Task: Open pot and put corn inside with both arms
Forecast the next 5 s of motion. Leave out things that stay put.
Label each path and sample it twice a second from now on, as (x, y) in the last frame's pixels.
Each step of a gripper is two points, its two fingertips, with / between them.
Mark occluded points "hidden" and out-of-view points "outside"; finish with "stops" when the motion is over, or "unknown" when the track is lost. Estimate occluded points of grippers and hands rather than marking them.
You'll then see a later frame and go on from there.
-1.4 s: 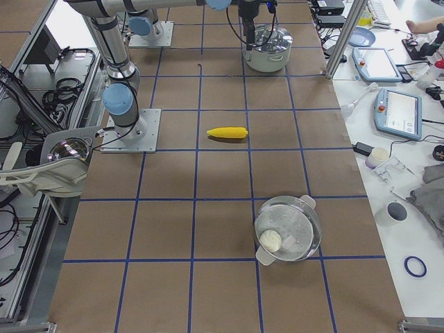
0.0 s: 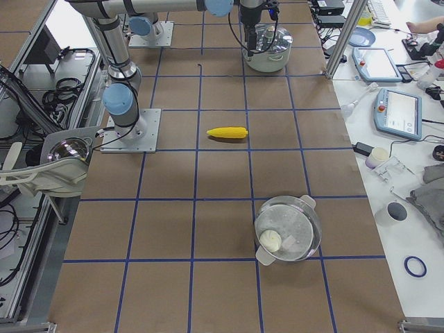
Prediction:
yellow corn cob: (228, 133) (228, 133) (228, 133) (228, 133) (228, 133) (228, 133) (228, 133) (228, 133) (228, 133) (228, 133) (239, 117)
glass pot lid: (269, 37) (269, 37) (269, 37) (269, 37) (269, 37) (269, 37) (269, 37) (269, 31) (268, 23) (267, 16) (259, 15)
robot's left gripper: outside outside outside outside/(245, 3) (260, 6)/(263, 14) (270, 19)/(273, 28) (270, 24)/(273, 34) (270, 28)/(272, 35) (271, 27)/(273, 32) (269, 10)/(270, 15) outside/(260, 4)
robot's right gripper: (248, 44)/(251, 58) (248, 44)/(250, 58) (249, 44)/(251, 58) (251, 46)/(252, 60) (259, 61)/(260, 75) (260, 85)/(260, 100) (255, 99)/(254, 115) (241, 119)/(239, 134) (237, 126)/(235, 141) (236, 128)/(235, 141) (239, 128)/(239, 135)

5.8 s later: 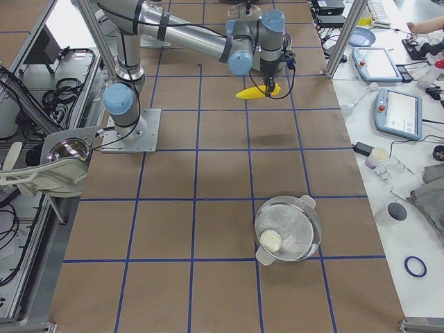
yellow corn cob: (258, 92) (265, 69) (273, 45) (274, 33) (268, 33) (267, 41) (268, 49) stops
glass pot lid: (245, 15) (244, 18) (243, 22) stops
robot's left gripper: (248, 9)/(248, 14) (245, 15)/(245, 19) (247, 7)/(247, 15) outside outside outside outside outside stops
robot's right gripper: (267, 91)/(268, 96) (281, 62)/(282, 67) (286, 40)/(286, 45) (282, 31)/(282, 36) (274, 33)/(275, 37) (270, 34)/(271, 44) (270, 30)/(271, 41) (270, 29)/(273, 41) (260, 35)/(263, 48) (246, 36)/(249, 49) (251, 33)/(255, 47)

